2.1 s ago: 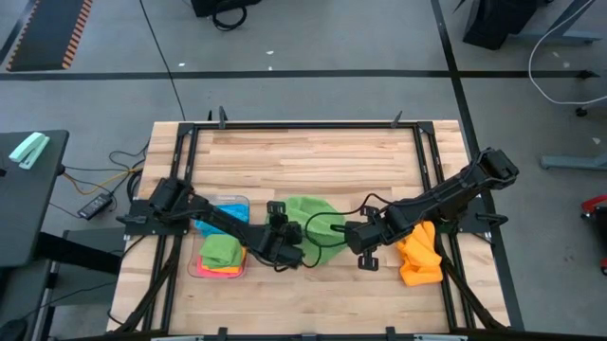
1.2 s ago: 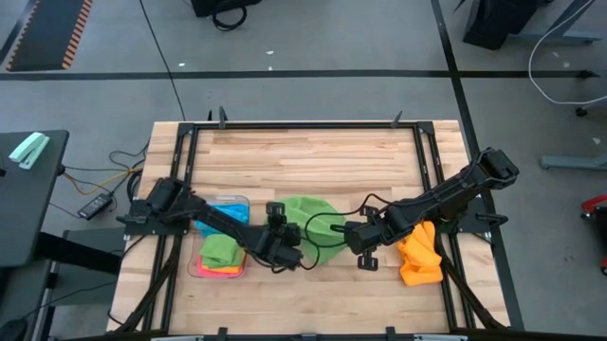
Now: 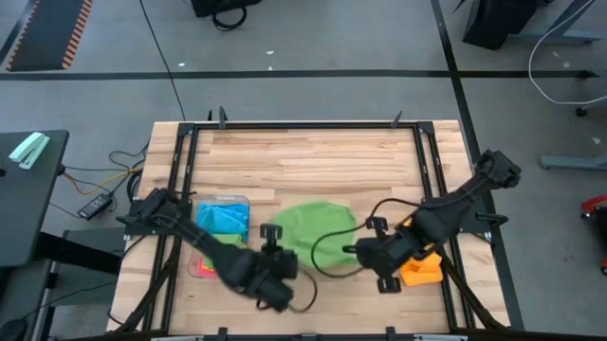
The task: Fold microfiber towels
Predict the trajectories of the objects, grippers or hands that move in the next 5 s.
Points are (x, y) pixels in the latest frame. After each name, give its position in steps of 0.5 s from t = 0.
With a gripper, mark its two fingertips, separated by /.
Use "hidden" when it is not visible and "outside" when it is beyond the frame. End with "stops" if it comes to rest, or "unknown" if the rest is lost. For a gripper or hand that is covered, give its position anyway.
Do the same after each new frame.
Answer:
green microfiber towel: (314, 235) (333, 289) (339, 314) (320, 264) (314, 229) (308, 194) (305, 174) (306, 180) (307, 186) stops
robot's left gripper: (284, 250)/(284, 251) (285, 292)/(285, 293) (286, 289)/(286, 290) (280, 222)/(280, 223) (267, 189)/(267, 190) (263, 153)/(263, 153) (264, 132)/(264, 133) (272, 151)/(272, 152) (273, 170)/(273, 171) (275, 186)/(275, 187) (280, 194)/(280, 195)
robot's right gripper: (365, 262)/(365, 262) (389, 306)/(388, 305) (389, 287)/(389, 286) (363, 213)/(363, 213) (349, 177)/(349, 177) (342, 139)/(342, 139) (340, 119)/(340, 118) (343, 143)/(343, 142) (348, 158)/(348, 158) (346, 168)/(346, 168) (351, 182)/(351, 182)

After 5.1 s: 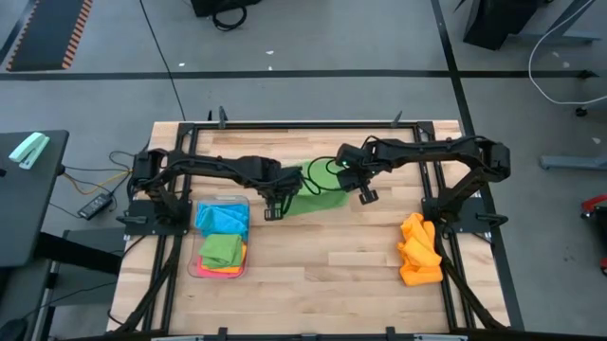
robot's left gripper: (280, 196)/(280, 197) (280, 202)/(280, 203) (278, 206)/(278, 207) (280, 208)/(280, 212) (273, 202)/(272, 211) (278, 192)/(278, 199) (274, 201)/(275, 207) (285, 215)/(285, 221) (300, 222)/(299, 226) (288, 220)/(285, 227) (284, 210)/(277, 220)
robot's right gripper: (350, 184)/(350, 183) (349, 187)/(349, 187) (351, 189)/(351, 189) (352, 193)/(350, 189) (360, 196)/(358, 189) (331, 193)/(329, 187) (329, 199)/(327, 192) (332, 201)/(331, 194) (337, 194)/(336, 187) (335, 215)/(332, 208) (333, 221)/(331, 213)

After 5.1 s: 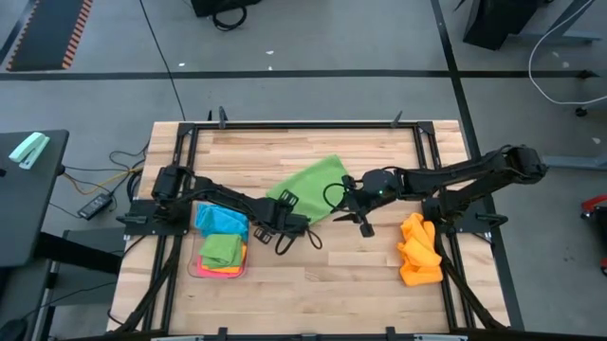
green microfiber towel: (314, 191) (314, 191) (314, 191) (313, 194) (309, 206) (304, 217) (305, 215) stops
robot's left gripper: (284, 209)/(277, 219) (282, 204)/(276, 211) (284, 204)/(280, 208) (283, 212)/(283, 212) (278, 234)/(278, 235) (282, 241)/(281, 242) (291, 238)/(291, 239) (295, 226)/(294, 227) (301, 223)/(297, 226) (307, 215)/(300, 225) (295, 221)/(290, 229)
robot's right gripper: (333, 221)/(331, 213) (333, 221)/(331, 213) (331, 225)/(328, 218) (327, 232)/(325, 224) (327, 232)/(325, 224) (333, 232)/(331, 225) stops

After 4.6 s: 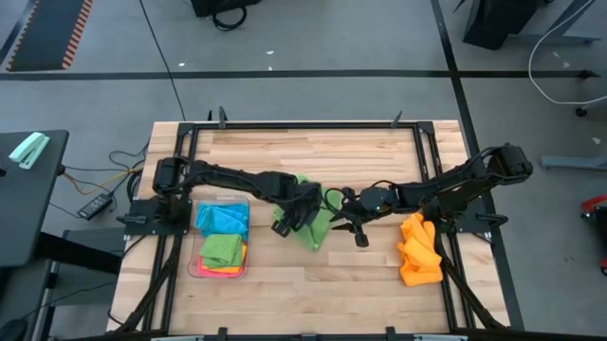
robot's left gripper: (307, 212)/(300, 222) (291, 223)/(287, 231) (278, 227)/(274, 242) (282, 228)/(280, 244) (281, 221)/(280, 233) (281, 224)/(280, 228) (282, 212)/(282, 213) (285, 203)/(285, 204) (286, 198)/(283, 208) (290, 200)/(287, 215) (284, 212)/(283, 221)

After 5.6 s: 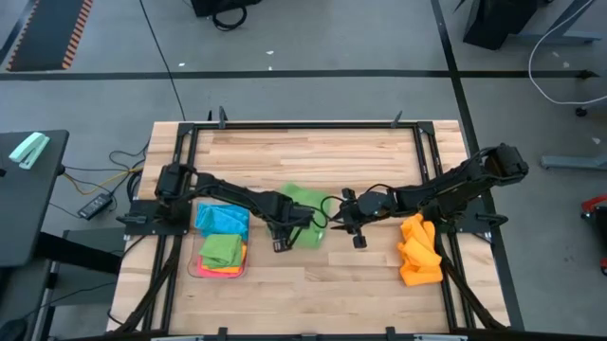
green microfiber towel: (301, 216) (300, 220) (299, 222) (299, 222) (299, 222) (299, 222) (299, 222) (298, 228) (296, 234) stops
robot's left gripper: (281, 226)/(283, 233) (282, 234)/(284, 242) (292, 237)/(290, 248) (290, 239)/(287, 256) (291, 238)/(287, 255) (286, 233)/(283, 248) (284, 240)/(284, 243) (287, 255)/(287, 255) (286, 259)/(287, 260) (287, 259)/(287, 261) (281, 256)/(282, 260)
robot's right gripper: (331, 229)/(329, 221) (331, 229)/(329, 221) (331, 229)/(330, 221) (331, 230)/(330, 222) (331, 230)/(330, 222) (330, 230)/(329, 223) (330, 232)/(328, 225) (323, 253)/(321, 245) (313, 269)/(308, 253) (310, 260)/(307, 245) (310, 257)/(309, 252)

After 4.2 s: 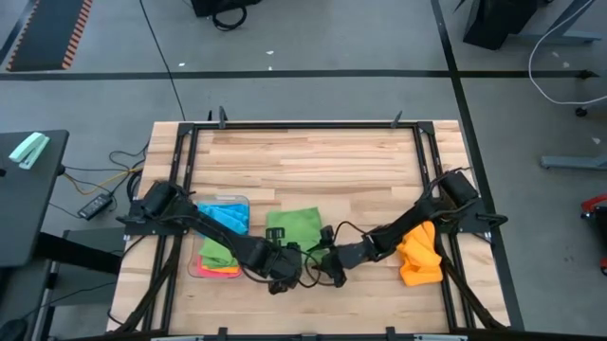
green microfiber towel: (295, 236) (292, 237) (293, 238) (298, 242) (305, 247) (307, 246) (305, 245) (306, 243) (306, 242) (307, 242) (310, 249)
robot's left gripper: (287, 259)/(287, 259) (286, 259)/(286, 259) (281, 257)/(281, 261) (280, 255)/(281, 269) (286, 251)/(286, 263) (282, 267)/(280, 279) (286, 267)/(286, 290) (290, 259)/(292, 280) (287, 254)/(287, 266) (285, 258)/(285, 258) (290, 264)/(290, 265)
robot's right gripper: (312, 267)/(307, 251) (309, 257)/(307, 245) (311, 257)/(310, 256) (316, 252)/(316, 251) (326, 263)/(326, 263) (324, 258)/(324, 257) (323, 254)/(323, 254) (323, 254)/(323, 253) (323, 254)/(323, 253) (323, 258)/(323, 258) (332, 272)/(331, 270)

